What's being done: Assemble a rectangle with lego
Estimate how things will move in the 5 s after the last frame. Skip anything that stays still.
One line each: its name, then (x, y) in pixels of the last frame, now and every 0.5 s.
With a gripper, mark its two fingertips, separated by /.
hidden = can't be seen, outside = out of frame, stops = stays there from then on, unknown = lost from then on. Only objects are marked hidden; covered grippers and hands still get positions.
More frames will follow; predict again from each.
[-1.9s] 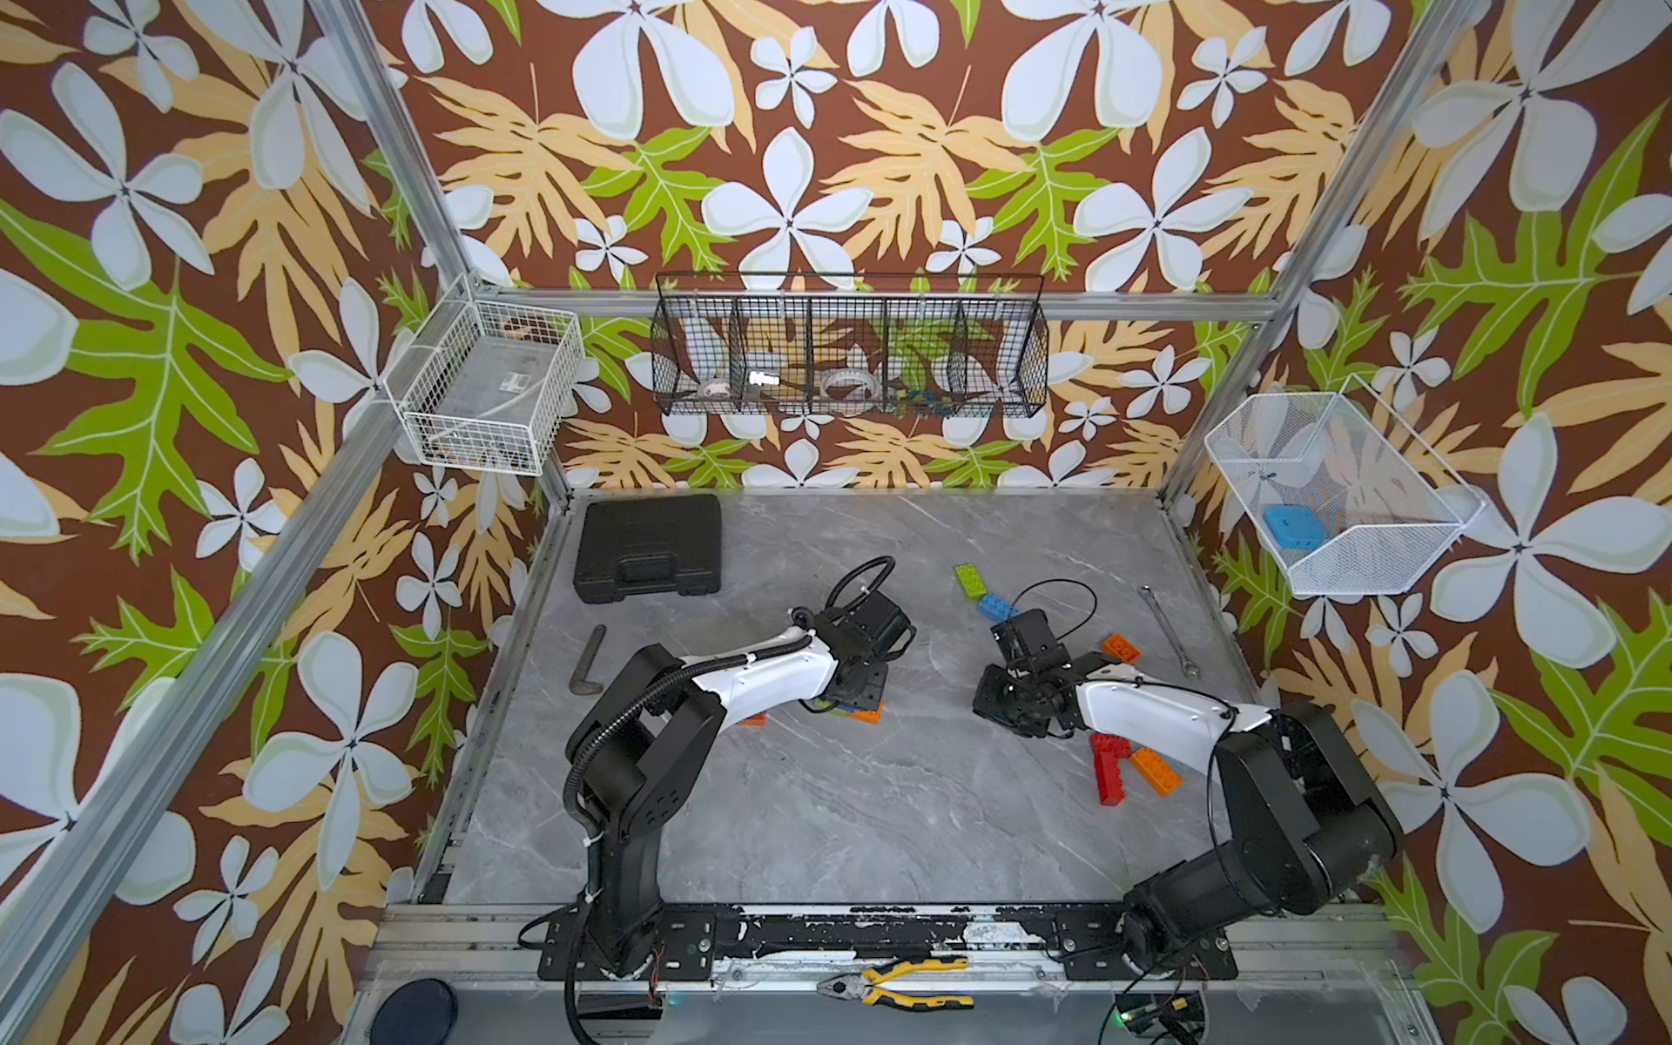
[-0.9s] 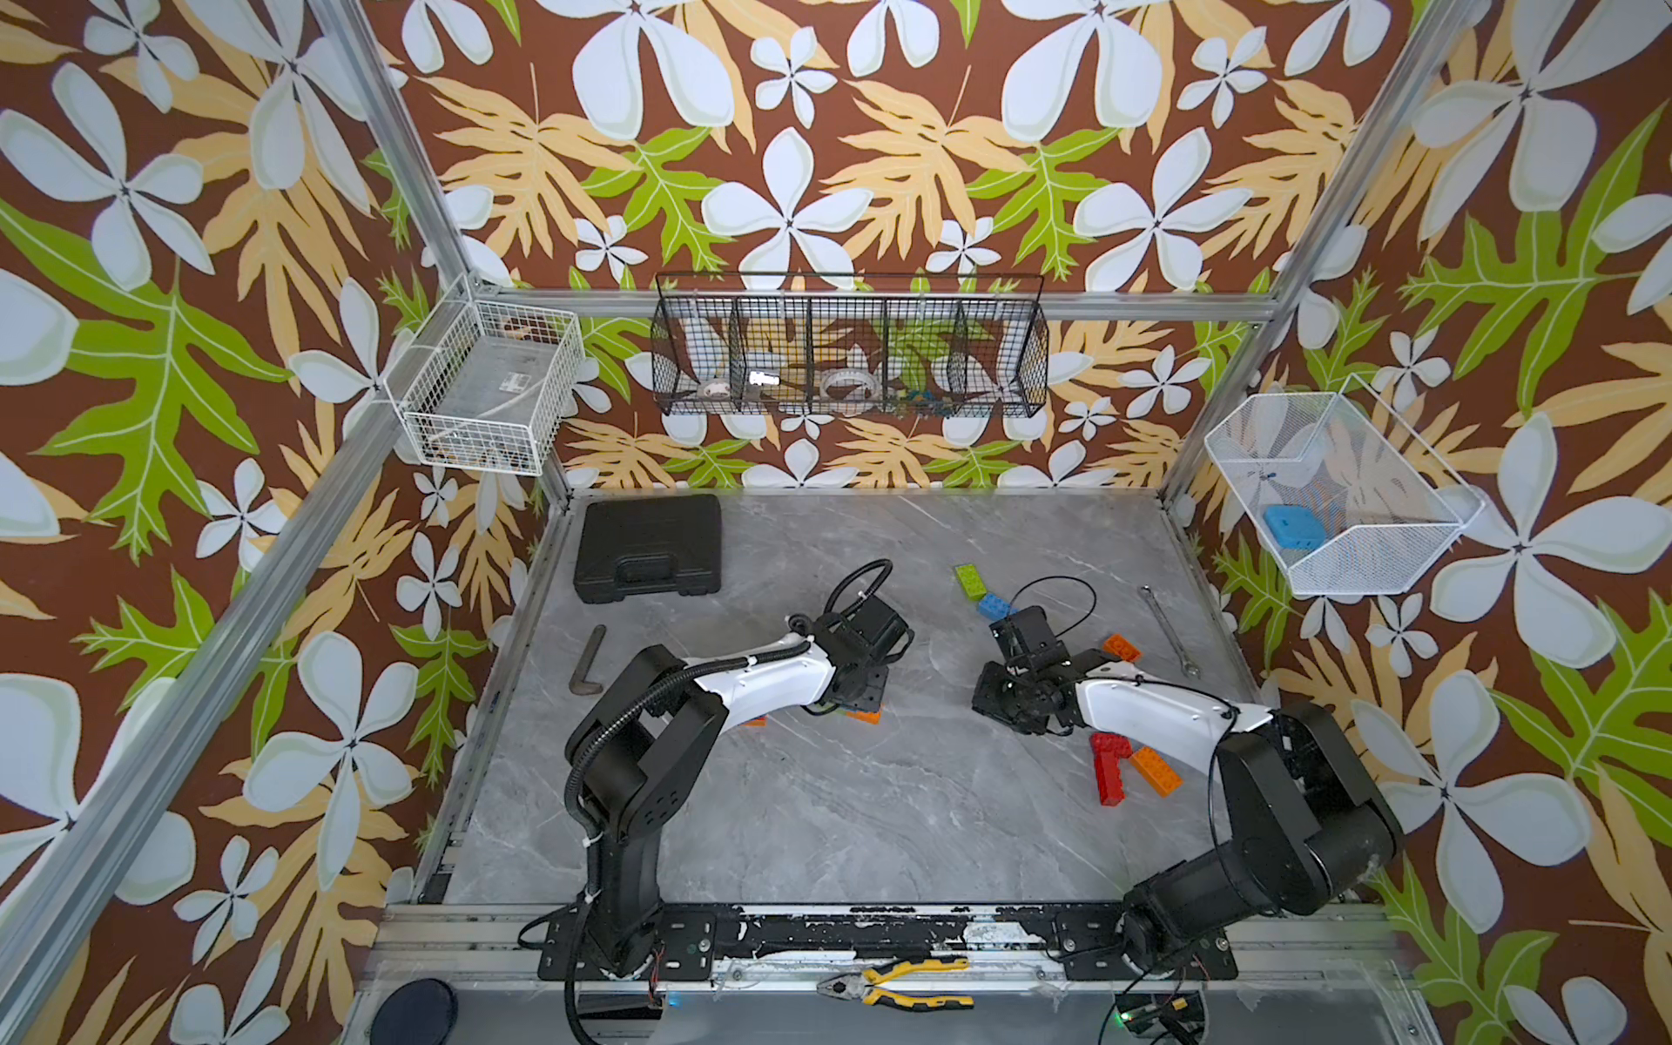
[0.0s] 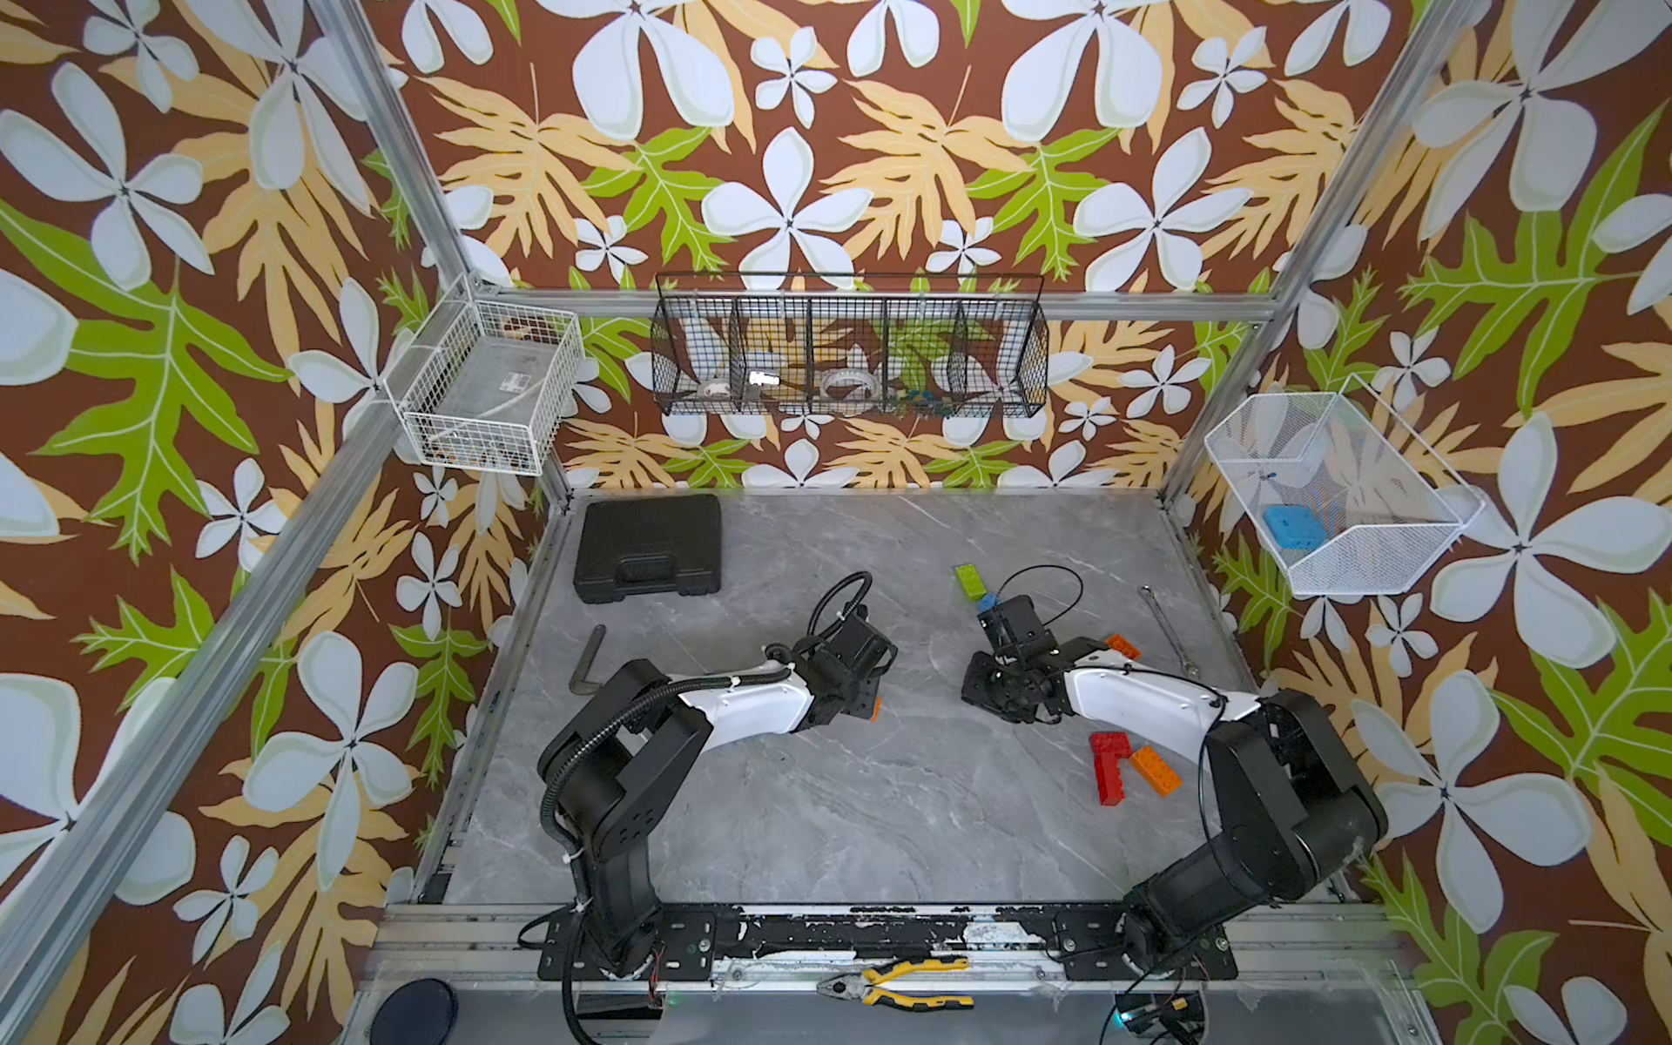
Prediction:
lime, blue and orange lego assembly: (849, 703) (831, 718) (831, 718) (831, 718) (831, 718) (827, 702) (820, 677) (820, 677) (819, 681) (816, 692) (812, 703)
robot's left gripper: (841, 685)/(861, 689) (826, 698)/(857, 706) (828, 677)/(867, 686) (804, 672)/(813, 672) (778, 676)/(795, 673) (779, 674)/(794, 671) (774, 667)/(790, 665) (767, 661)/(797, 655) (749, 648)/(788, 640) (749, 642)/(787, 634) (743, 623)/(783, 617)
robot's right gripper: (964, 690)/(987, 700) (964, 695)/(986, 705) (961, 694)/(984, 704) (883, 674)/(884, 674) (823, 702)/(824, 702) (824, 722)/(826, 722) (830, 712)/(831, 711) (843, 623)/(848, 623) (820, 642)/(828, 641) (826, 672)/(833, 671) (865, 659)/(877, 658)

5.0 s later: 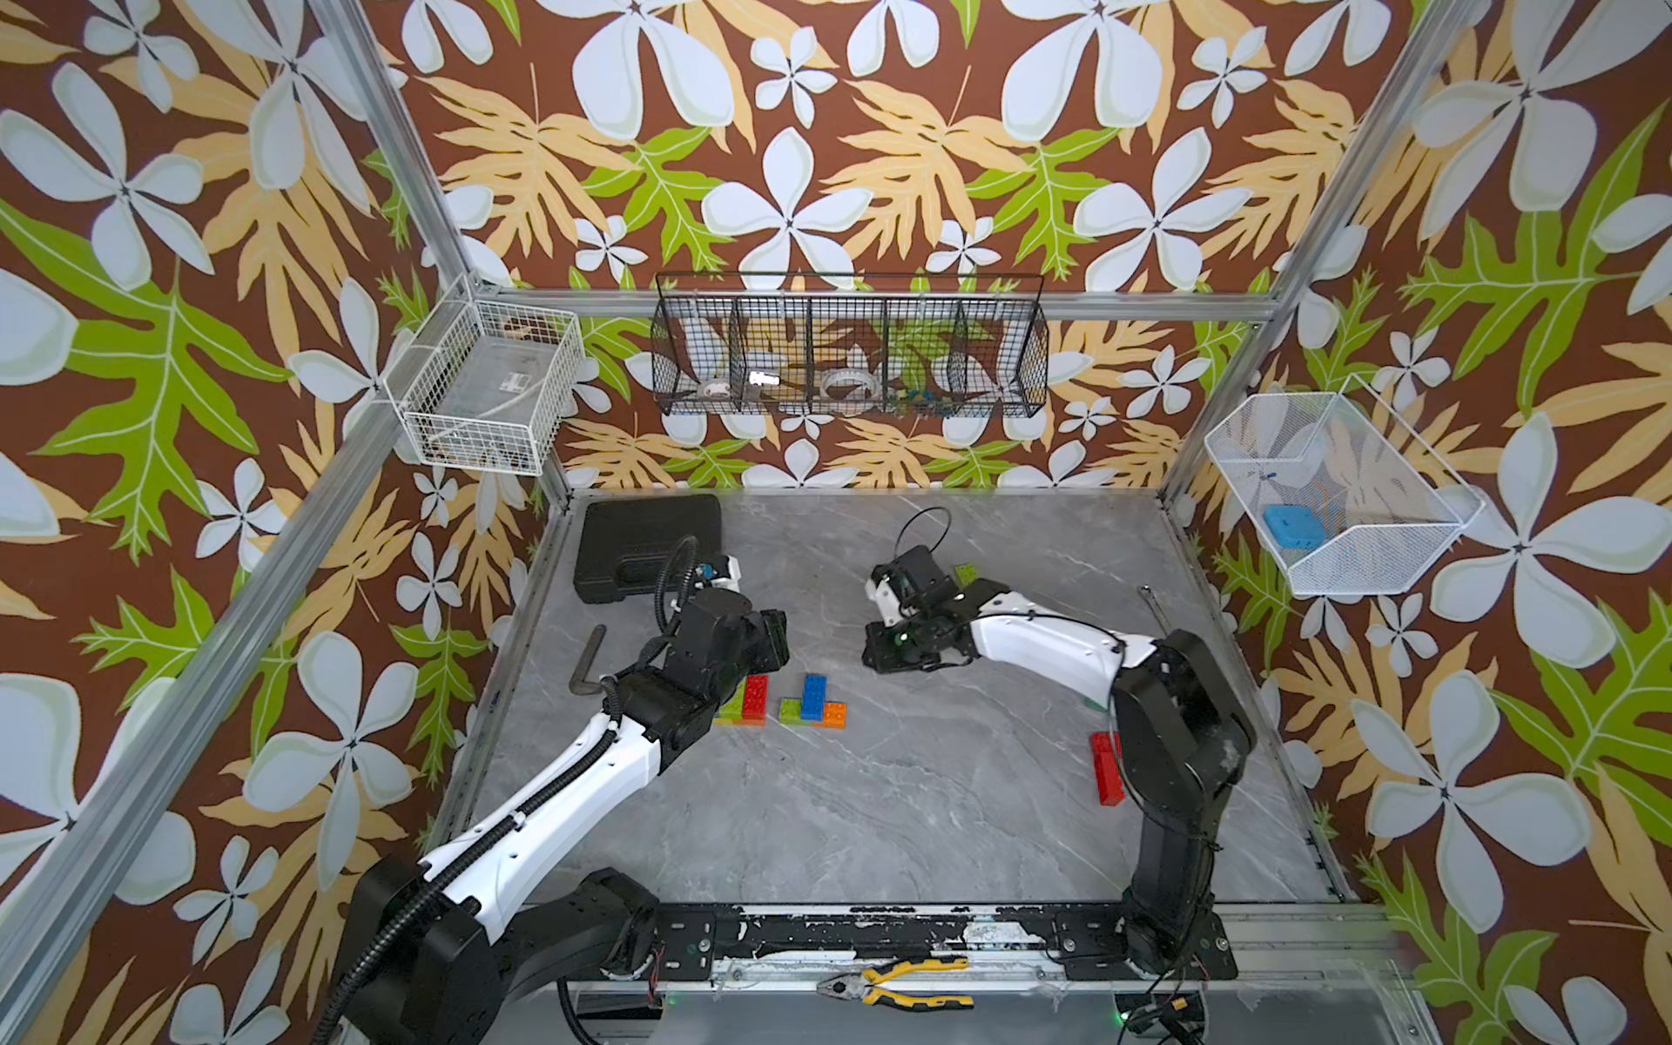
red, green and orange lego assembly: (734, 700) (734, 700) (734, 700) (734, 700) hidden hidden hidden hidden hidden (700, 698) (700, 698)
light blue lego brick: hidden (998, 609) (990, 615) (982, 622) hidden hidden hidden (961, 666) (923, 740) (917, 745) hidden
robot's left gripper: (743, 624)/(783, 617) (735, 613)/(793, 604) (740, 625)/(792, 616) (765, 682)/(815, 673) (775, 701)/(823, 692) (740, 689)/(789, 677) (754, 656)/(802, 646) (766, 647)/(815, 640) (820, 675)/(865, 674) (896, 737)/(943, 745) (905, 738)/(929, 744)
robot's right gripper: (864, 661)/(876, 660) (993, 589)/(1032, 590) (971, 598)/(1007, 602) (955, 617)/(988, 617) (959, 631)/(992, 630) (951, 643)/(984, 641) (964, 618)/(1002, 613) (950, 665)/(962, 664) (908, 712)/(939, 721) (977, 699)/(1006, 709) (978, 708)/(1006, 717)

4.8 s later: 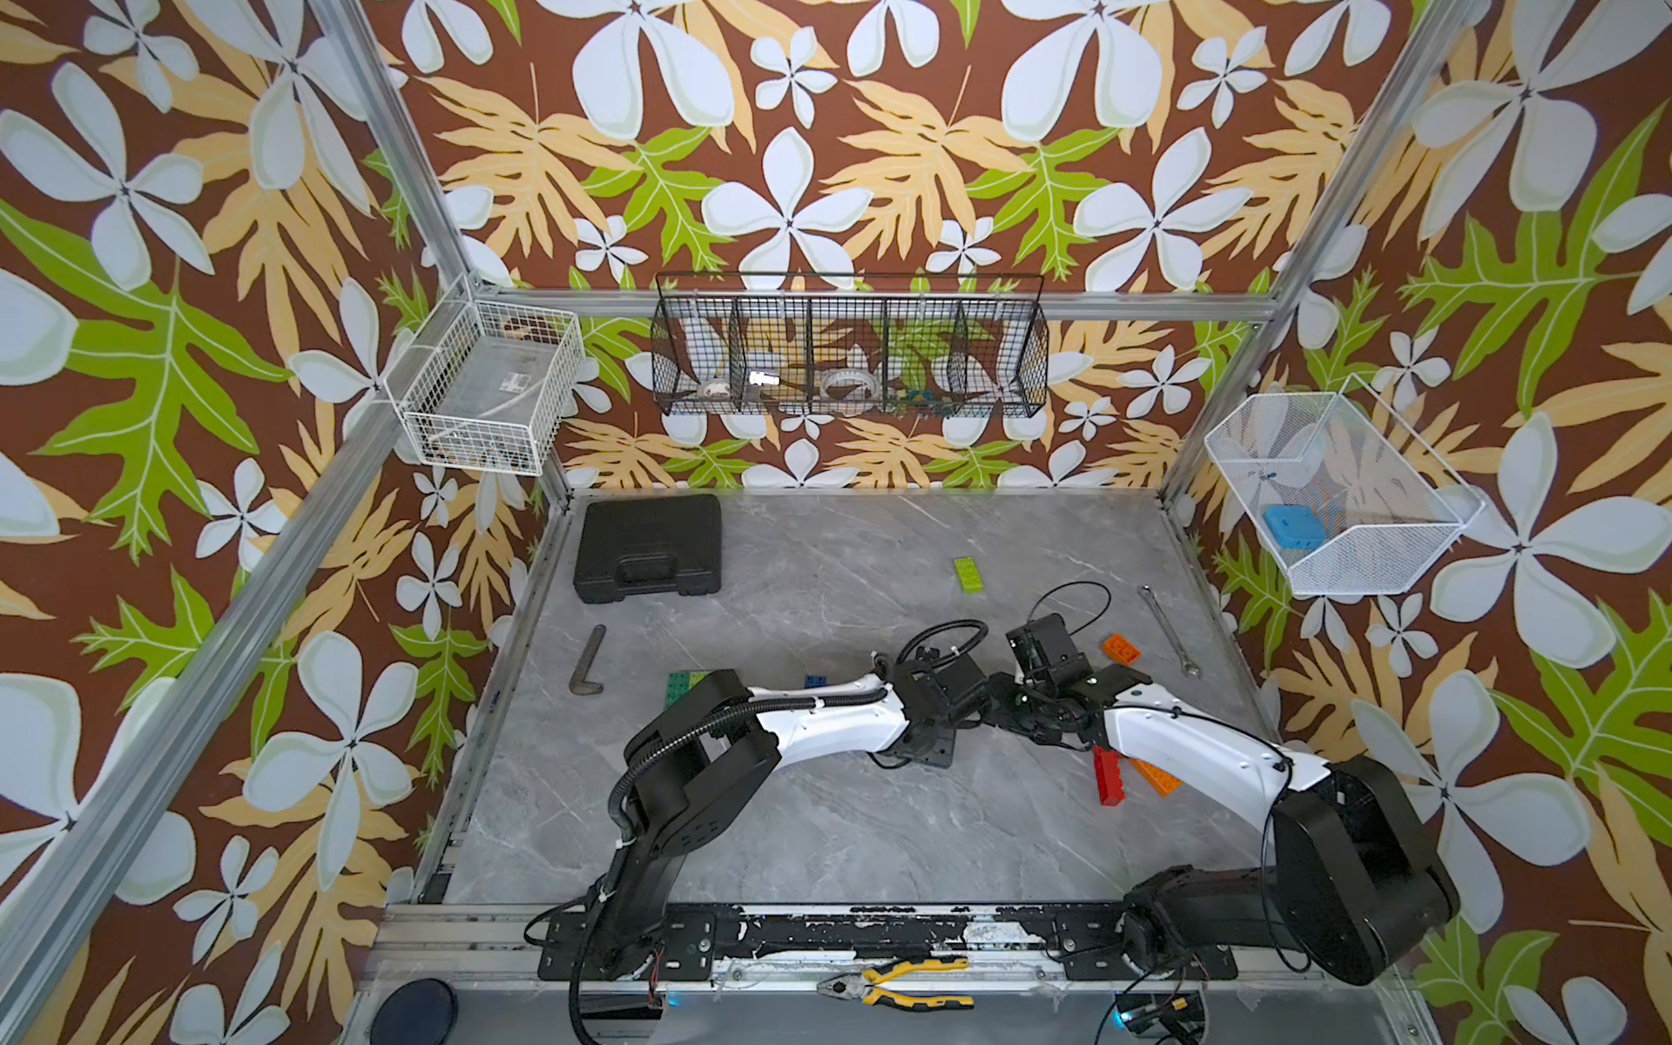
lime, blue and orange lego assembly: (812, 703) (812, 703) (812, 703) (812, 703) (812, 703) (817, 703) (848, 701) (873, 698) stops
robot's left gripper: (901, 739)/(937, 747) (902, 731)/(931, 744) (813, 671)/(860, 680) (779, 680)/(825, 680) (779, 698)/(828, 689) (779, 714)/(827, 704) (823, 698)/(868, 692) (846, 665)/(891, 663) (813, 662)/(859, 657) (794, 665)/(839, 658) (788, 665)/(834, 658)
robot's right gripper: (979, 706)/(1007, 715) (970, 707)/(1001, 711) (916, 742)/(954, 718) (900, 755)/(930, 719) (899, 754)/(931, 715) (903, 743)/(937, 707) (911, 726)/(949, 696) (909, 746)/(948, 709) (892, 753)/(926, 713) (901, 759)/(925, 731) (897, 757)/(925, 726)

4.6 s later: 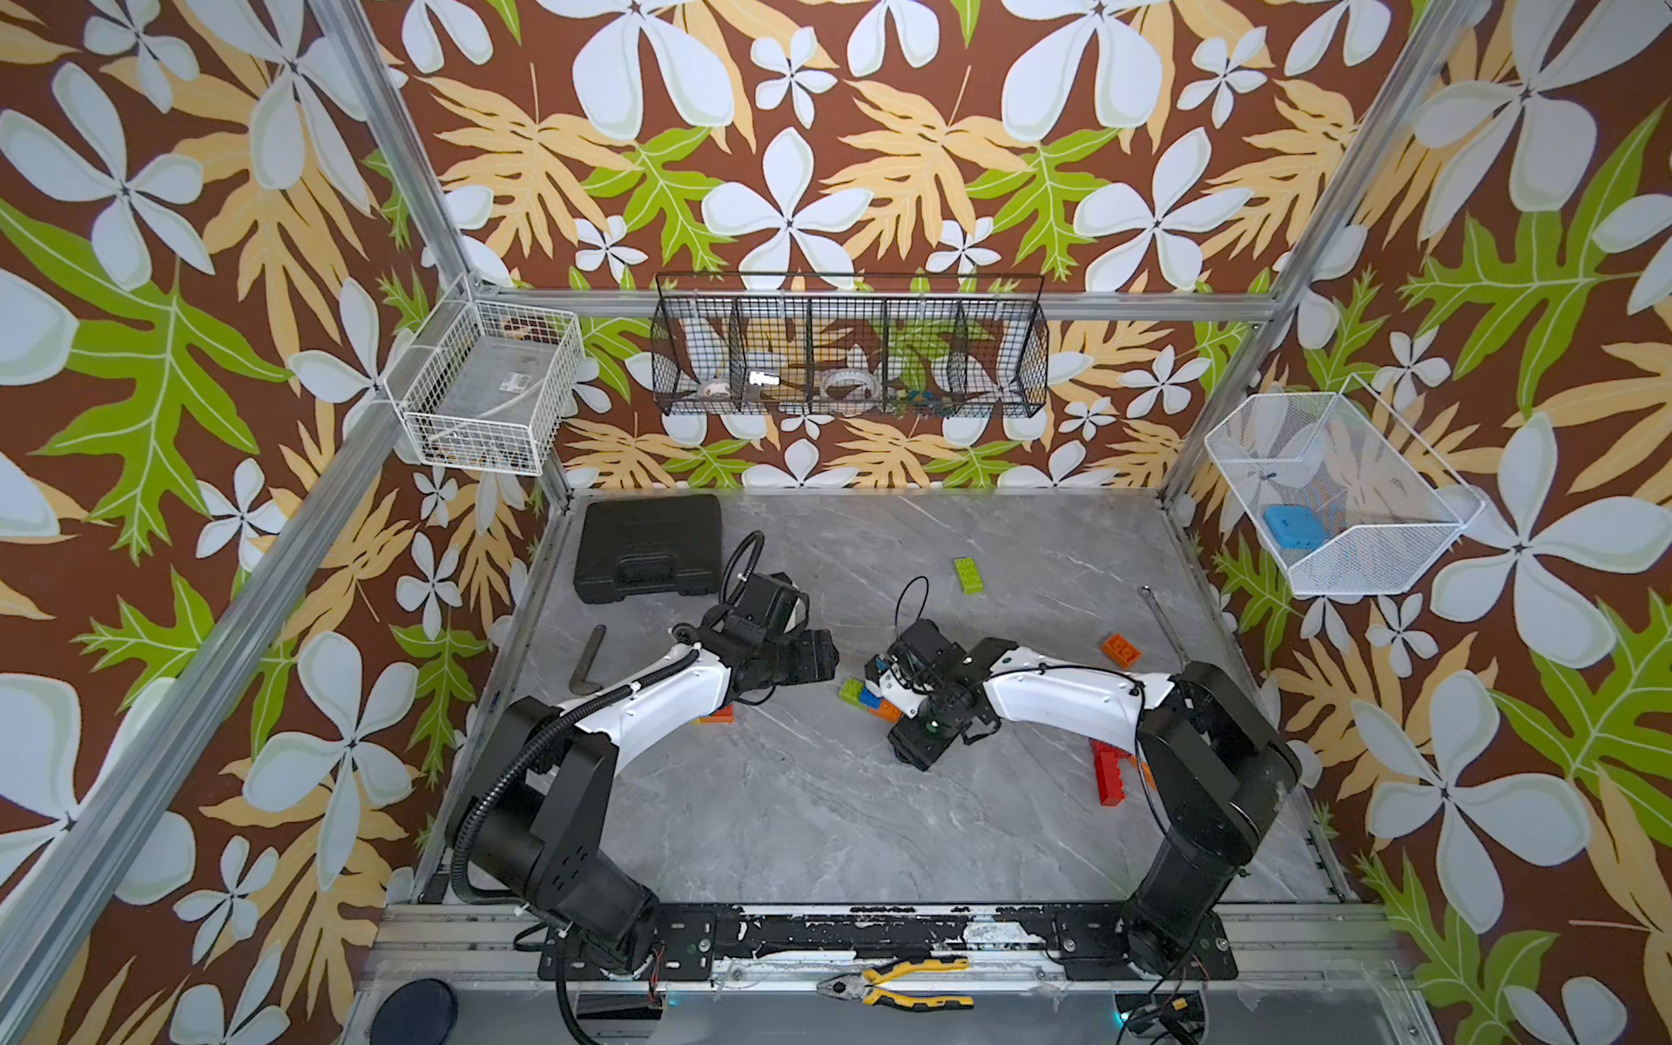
robot's left gripper: (793, 664)/(838, 658) (788, 666)/(833, 659) (757, 647)/(799, 637) (736, 655)/(773, 643) stops
robot's right gripper: (900, 757)/(924, 729) (897, 756)/(922, 727) (889, 706)/(901, 689) (841, 684)/(847, 664) (844, 686)/(850, 667) stops

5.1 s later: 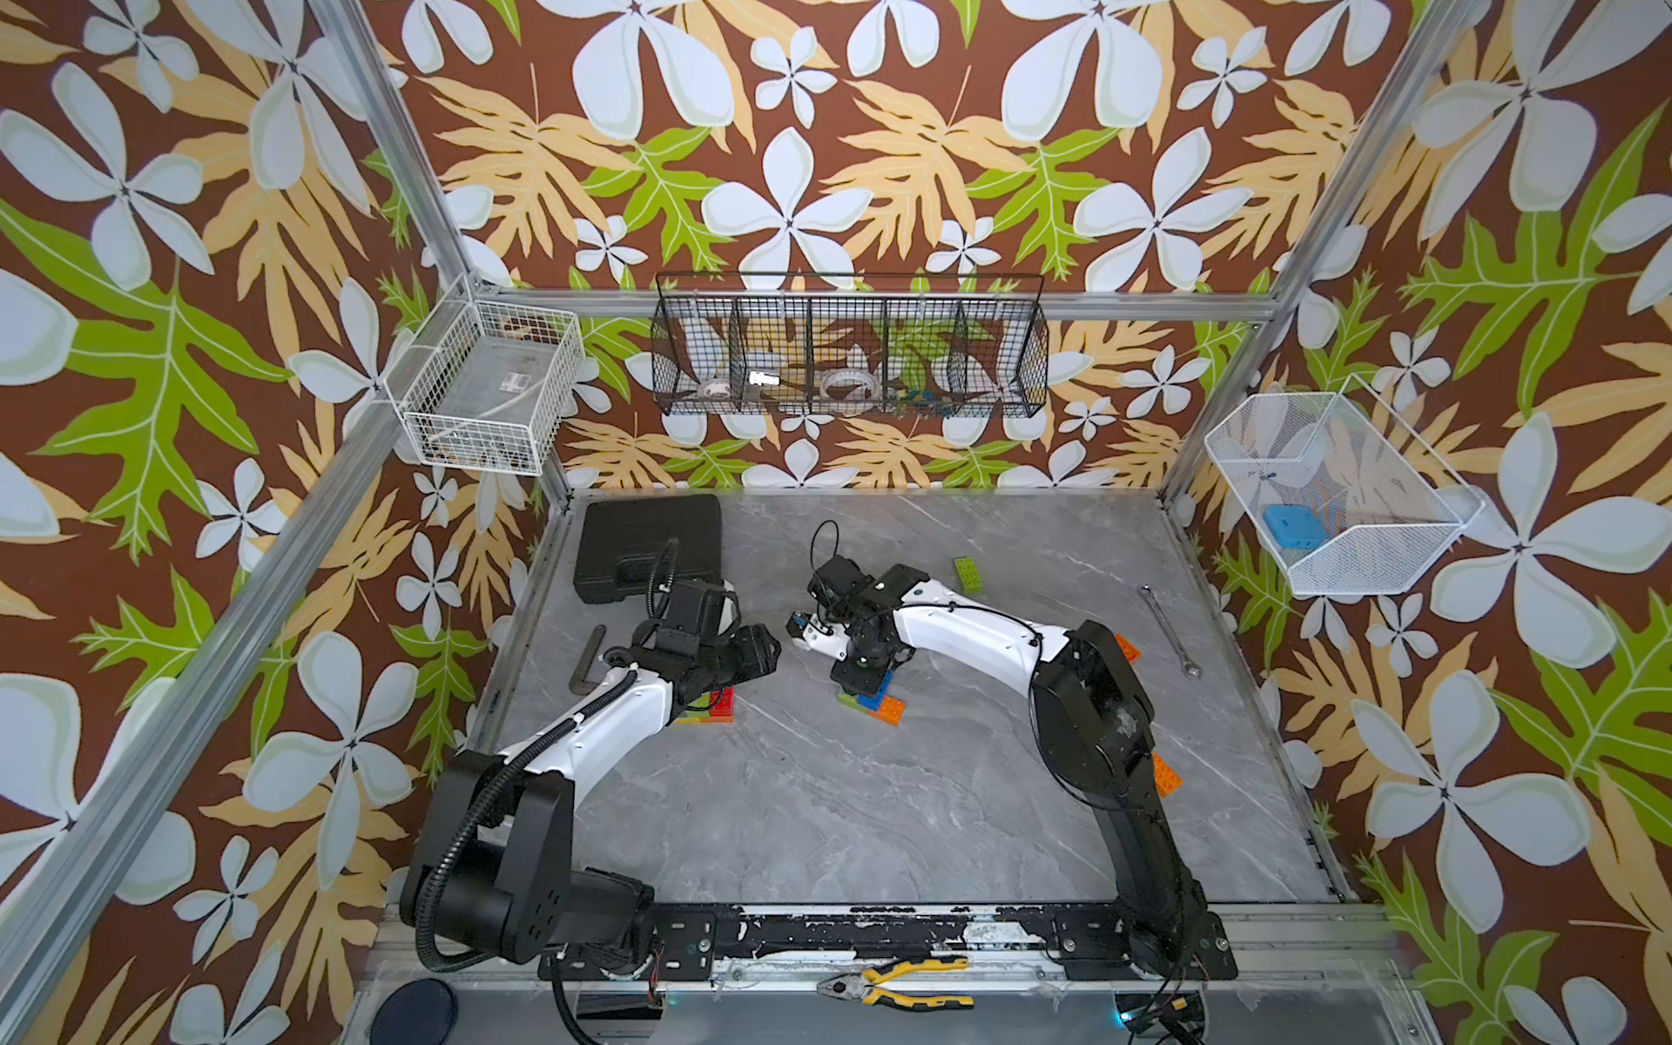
lime green lego brick: (967, 575) (967, 575) (967, 575) (967, 575) (967, 575) (967, 575) (967, 575) (967, 575) hidden (972, 587) (974, 650)
robot's left gripper: (745, 659)/(779, 647) (745, 659)/(779, 648) (745, 659)/(779, 648) (744, 660)/(778, 648) (744, 658)/(778, 647) (744, 656)/(778, 645) (743, 654)/(779, 642) (743, 652)/(779, 641) (790, 645)/(847, 647) (805, 644)/(855, 649) (809, 641)/(851, 644)
robot's right gripper: (850, 689)/(858, 671) (849, 693)/(857, 675) (849, 694)/(857, 676) (851, 697)/(861, 679) (853, 699)/(862, 681) (854, 700)/(863, 682) (848, 696)/(862, 668) (840, 684)/(862, 643) (944, 561)/(983, 552) (957, 575)/(979, 571) (975, 655)/(986, 654)

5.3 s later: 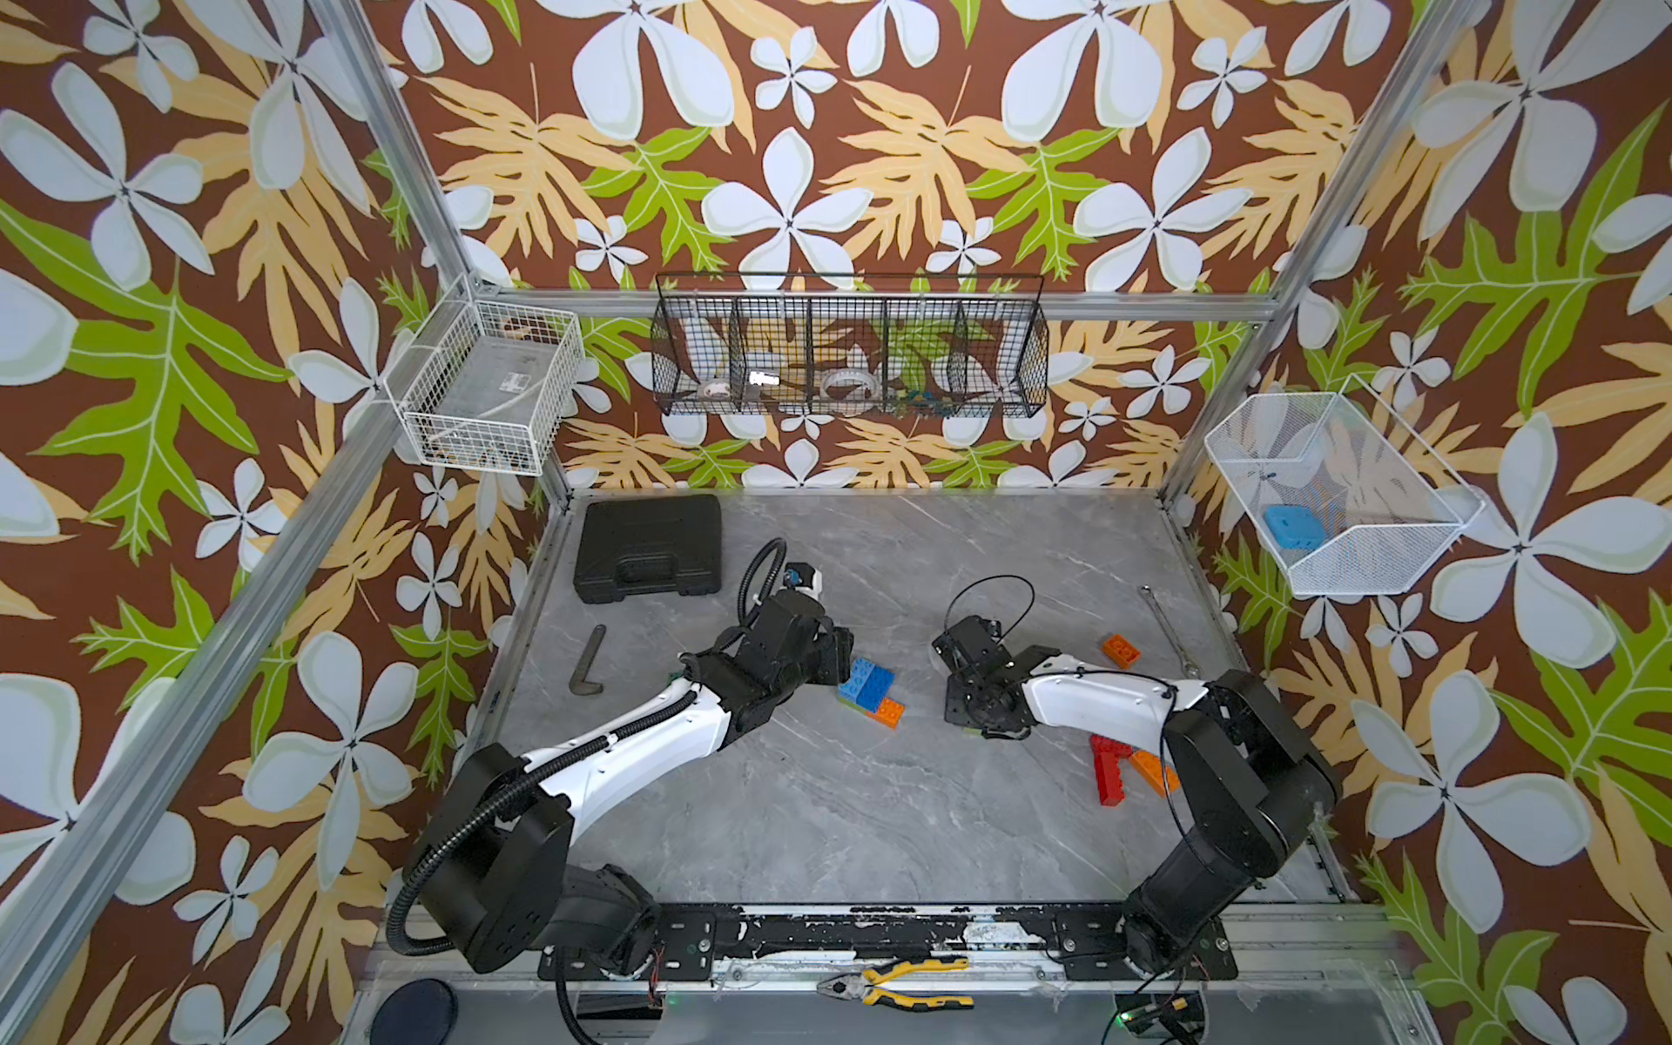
lime green lego brick: (967, 716) (959, 718) (954, 729) (943, 742) hidden hidden hidden hidden hidden hidden hidden
robot's left gripper: (810, 637)/(852, 639) (804, 630)/(846, 632) (790, 637)/(832, 636) (789, 641)/(830, 640) (789, 640)/(829, 639) (789, 640)/(829, 639) (770, 637)/(810, 634) (763, 644)/(802, 641) stops
robot's right gripper: (963, 708)/(980, 711) (945, 662)/(1005, 669) (932, 702)/(966, 693) (923, 750)/(963, 734) (918, 749)/(962, 728) (928, 751)/(964, 732) (914, 721)/(939, 705) (900, 726)/(917, 703) (891, 721)/(906, 697) stops

